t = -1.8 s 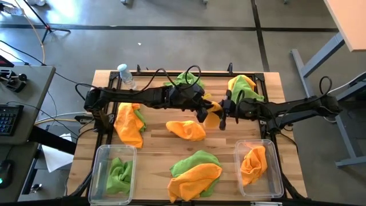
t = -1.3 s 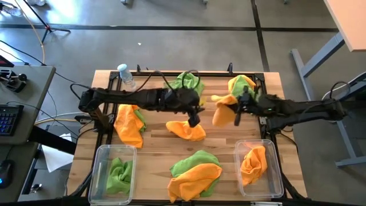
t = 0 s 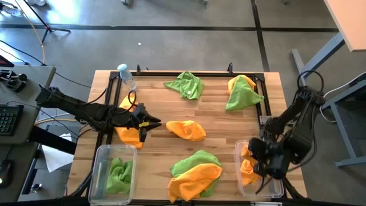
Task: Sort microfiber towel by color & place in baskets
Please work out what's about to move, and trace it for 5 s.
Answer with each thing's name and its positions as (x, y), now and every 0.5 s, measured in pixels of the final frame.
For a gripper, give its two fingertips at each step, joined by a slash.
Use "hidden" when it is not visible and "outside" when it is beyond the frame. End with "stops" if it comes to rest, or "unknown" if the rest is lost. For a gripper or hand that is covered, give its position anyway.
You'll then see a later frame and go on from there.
orange microfiber towel: (253, 157) (254, 162) (254, 165) (254, 167) (254, 168) stops
robot's left gripper: (161, 122)/(161, 124) (161, 121)/(161, 124) (162, 121)/(162, 123) (162, 120)/(162, 122) (162, 118)/(162, 120) (162, 118)/(162, 120) (162, 118)/(162, 120) (162, 118)/(162, 120) (162, 117)/(162, 120) (159, 111)/(160, 113) (158, 108)/(159, 109)
robot's right gripper: (249, 155)/(249, 155) (245, 165)/(245, 165) (241, 167)/(241, 167) (248, 168)/(248, 164) (250, 166)/(250, 159) (253, 166)/(255, 157) (255, 161)/(257, 152) (255, 160)/(257, 153) (246, 153)/(246, 153) (238, 127)/(238, 127) (234, 117)/(234, 117)

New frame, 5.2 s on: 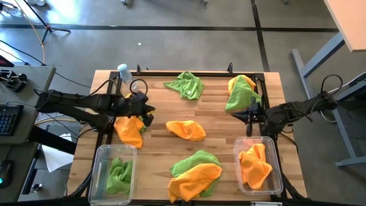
orange microfiber towel: (129, 122) (129, 122) (129, 122) (129, 123) (131, 121) (141, 112) (155, 97) (182, 99) (188, 102) (191, 104) (192, 104)
robot's left gripper: (154, 108)/(154, 108) (133, 107)/(134, 108) (130, 106)/(135, 106) (129, 112)/(134, 113) (129, 113)/(129, 113) (136, 93)/(136, 93) (153, 79)/(153, 79) (180, 84)/(180, 84) (193, 90)/(193, 90) (191, 91)/(191, 92) (178, 93)/(180, 98)
robot's right gripper: (231, 114)/(231, 114) (227, 114)/(227, 114) (227, 115)/(227, 115) (227, 118)/(227, 118) (227, 118)/(227, 118) (227, 106)/(227, 106) (218, 108)/(218, 108) (203, 100)/(205, 93) (186, 102)/(189, 91) (188, 100)/(188, 99) (191, 100)/(191, 99)

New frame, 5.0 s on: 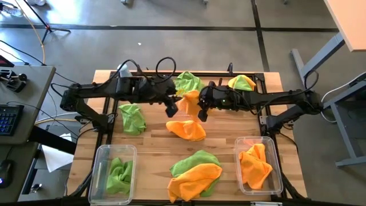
orange microfiber towel: (192, 104) (208, 107) (223, 129) (238, 151) (248, 164) (250, 163) (252, 162) stops
robot's left gripper: (178, 93)/(180, 98) (161, 106)/(163, 111) (149, 109)/(150, 114) (145, 112)/(146, 116) stops
robot's right gripper: (191, 100)/(191, 99) (207, 106)/(207, 106) (234, 126)/(234, 126) (248, 154)/(248, 154) (254, 172)/(254, 172) (250, 163)/(250, 163) (250, 167)/(250, 167) (253, 167)/(253, 166) (256, 169)/(256, 164) (258, 169)/(258, 161) (261, 169)/(262, 158)

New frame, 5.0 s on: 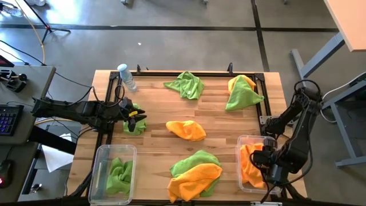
robot's left gripper: (145, 112)/(147, 116) (145, 112)/(146, 116) (145, 112)/(146, 116) (145, 112)/(146, 116) (145, 112)/(146, 115) (145, 112)/(146, 115) (145, 111)/(146, 115) (147, 113)/(147, 114) (151, 112)/(151, 112) stops
robot's right gripper: (261, 169)/(262, 158) (261, 164)/(261, 159) (255, 166)/(255, 165) (252, 165)/(252, 165) (256, 170)/(256, 165) (261, 166)/(261, 161) (252, 150)/(252, 150) (245, 120)/(245, 120) (247, 101)/(247, 101) (245, 94)/(245, 93) (242, 91)/(248, 90)

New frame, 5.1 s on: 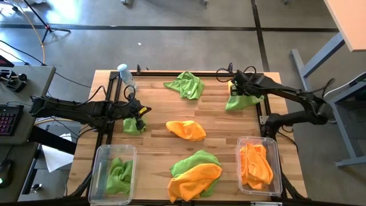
green microfiber towel: (242, 96) (243, 97) (243, 96) (226, 95) (207, 98) (195, 100) (189, 100) (188, 98) (176, 102) (149, 124) (132, 153)
robot's left gripper: (151, 109)/(151, 109) (151, 109)/(151, 109) (153, 106)/(154, 107) (153, 98)/(156, 104) (163, 88)/(166, 95) (189, 85)/(190, 93) (196, 89)/(197, 97) (195, 92)/(195, 92) (183, 97)/(183, 97) (157, 117)/(157, 117) (129, 152)/(129, 152)
robot's right gripper: (241, 90)/(247, 90) (242, 93)/(245, 93) (244, 90)/(244, 90) (229, 87)/(229, 87) (210, 90)/(210, 90) (195, 89)/(195, 89) (192, 89)/(192, 89) (196, 92)/(196, 92) (214, 105)/(216, 101) (217, 108)/(218, 105) (219, 120)/(219, 120)

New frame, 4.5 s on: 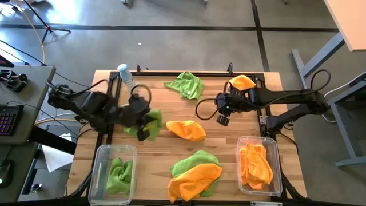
green microfiber towel: (149, 124) (132, 153) (114, 181) (115, 179) (117, 176) stops
robot's left gripper: (157, 117)/(157, 117) (129, 152)/(129, 152) (110, 187)/(110, 187) (108, 170)/(108, 170) (123, 168)/(123, 168) (123, 173)/(123, 173) (124, 172)/(124, 172) (124, 173)/(124, 175) (124, 172)/(123, 179) (121, 164)/(120, 171) (138, 131)/(138, 135)
robot's right gripper: (217, 108)/(218, 105) (219, 120)/(219, 120) (214, 117)/(214, 117) (213, 117)/(213, 117) stops

